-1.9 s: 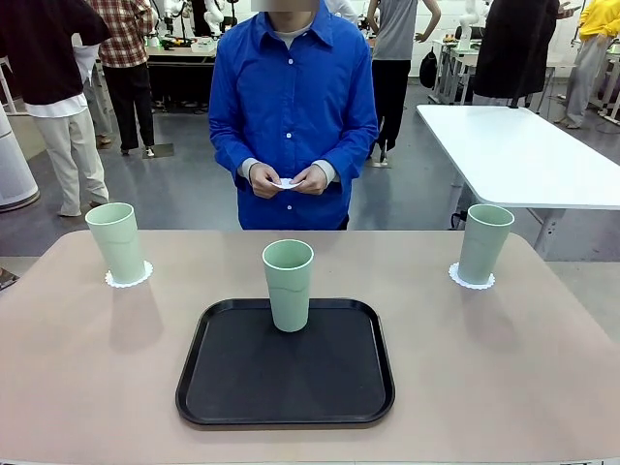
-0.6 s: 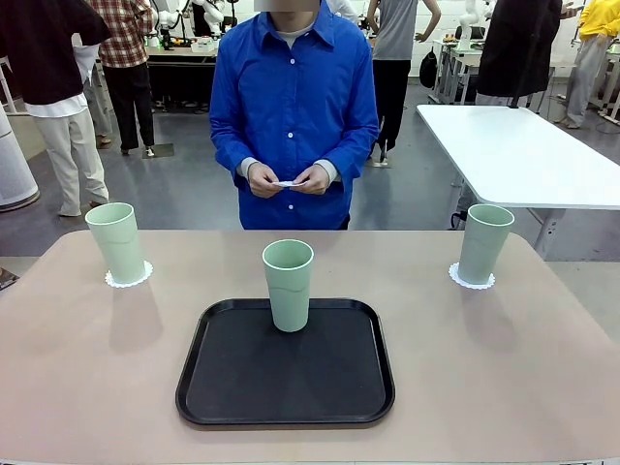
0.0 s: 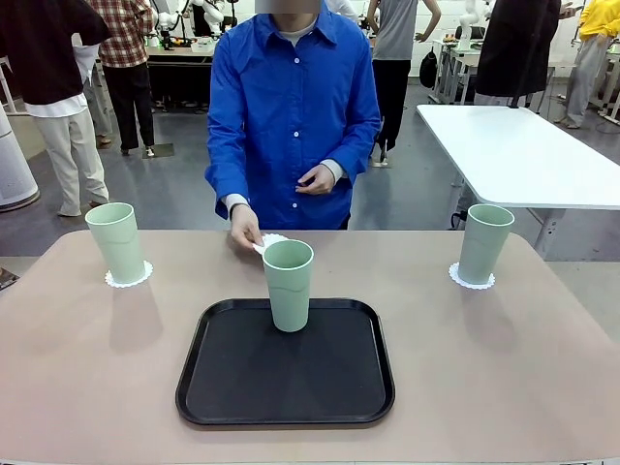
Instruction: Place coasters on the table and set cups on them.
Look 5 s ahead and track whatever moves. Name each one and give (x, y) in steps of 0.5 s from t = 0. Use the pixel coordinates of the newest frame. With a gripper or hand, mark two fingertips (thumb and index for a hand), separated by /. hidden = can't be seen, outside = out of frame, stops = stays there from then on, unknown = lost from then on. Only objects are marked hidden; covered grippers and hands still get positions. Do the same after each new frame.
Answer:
white scalloped coaster: (271, 244) (276, 258) (279, 268) stops
hand on the left: (263, 244)/(253, 249) (283, 219)/(277, 226) (298, 199)/(295, 207) (290, 193)/(294, 205) (282, 188)/(293, 203) (287, 189)/(299, 204) (296, 194)/(303, 211) (302, 189)/(308, 208) (297, 202)/(300, 215) (291, 216)/(292, 223) (291, 216)/(292, 223)
hand on the right: (298, 181)/(296, 189) (295, 183)/(294, 191) (290, 184)/(291, 192) (283, 183)/(280, 193) (276, 182)/(270, 194) (281, 184)/(275, 196) (290, 187)/(285, 201) (294, 184)/(287, 200) (288, 193)/(284, 211) (281, 203)/(281, 222) (281, 203)/(281, 222)
robot's right gripper: outside outside outside outside outside outside outside outside outside (542, 140)/(532, 127) (429, 240)/(423, 266)

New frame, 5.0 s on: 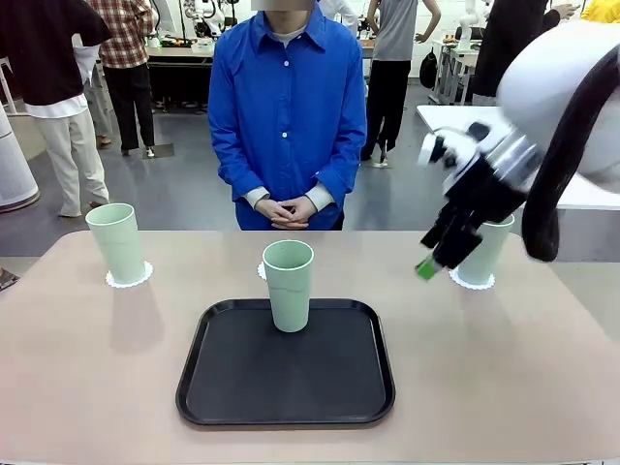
robot's right gripper: (429, 240)/(423, 266) (413, 274)/(409, 304) (412, 267)/(408, 297) (363, 246)/(361, 278) (329, 239)/(327, 265) (331, 253)/(329, 279) (333, 252)/(331, 278) (330, 267)/(330, 294) (325, 276)/(325, 303) (314, 274)/(313, 300) (307, 279)/(306, 304)

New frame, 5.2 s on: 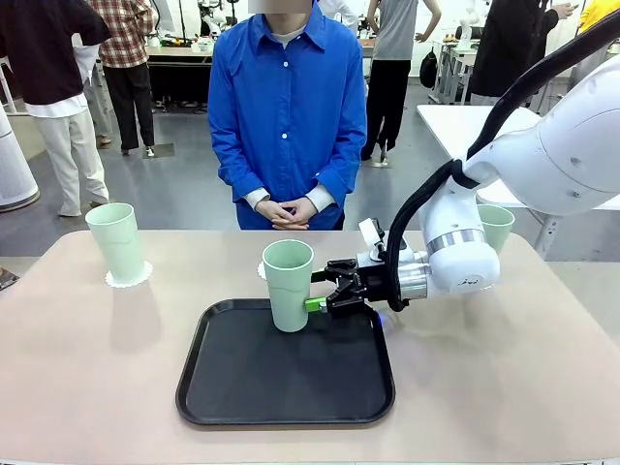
light green cup: (289, 285) (289, 285) (289, 285) (289, 285) (288, 284) (286, 276) (271, 229) (263, 192) (265, 177) (286, 166) (277, 169)
robot's right gripper: (306, 280)/(306, 304) (302, 284)/(302, 309) (297, 287)/(297, 312) (289, 287)/(289, 312) (276, 301)/(276, 309) (280, 292)/(281, 314) (264, 250)/(265, 271) (242, 200)/(238, 222) (244, 199)/(240, 221) (279, 183)/(272, 194) (271, 184)/(264, 194)

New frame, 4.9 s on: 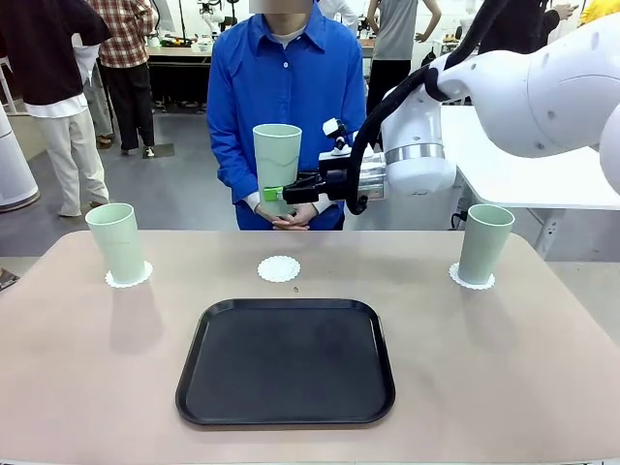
light green cup: (277, 169) (278, 169) (284, 189) (286, 207) (281, 218) (279, 221) (277, 225) (276, 228) (275, 234) stops
robot's right gripper: (272, 183)/(265, 193) (272, 184)/(266, 194) (276, 206)/(277, 223) (278, 218)/(279, 234) (275, 230)/(275, 246) (271, 235)/(271, 250) (270, 235)/(270, 250) (270, 236)/(270, 251) (269, 246)/(270, 262) stops

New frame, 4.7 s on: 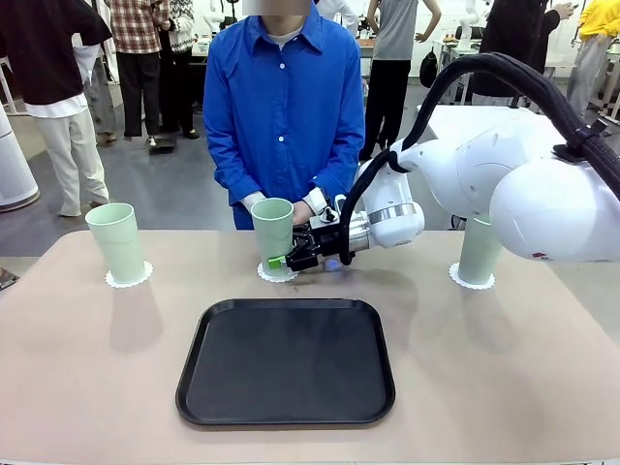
robot's right gripper: (269, 243)/(271, 263) (270, 244)/(271, 264) (273, 241)/(274, 261) (277, 240)/(278, 260) (282, 239)/(283, 258) (288, 241)/(289, 261) (300, 238)/(301, 258) (328, 219)/(321, 237) (334, 207)/(315, 226) (345, 197)/(323, 218) (340, 198)/(317, 219)

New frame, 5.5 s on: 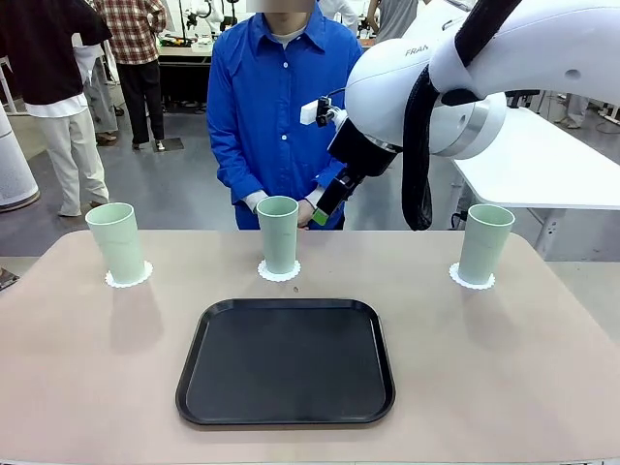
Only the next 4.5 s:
robot's right gripper: (341, 197)/(318, 219) (387, 212)/(359, 231) (470, 260)/(431, 274) (467, 262)/(429, 276) (500, 250)/(473, 235) (582, 254)/(577, 212) (613, 276)/outside outside stops

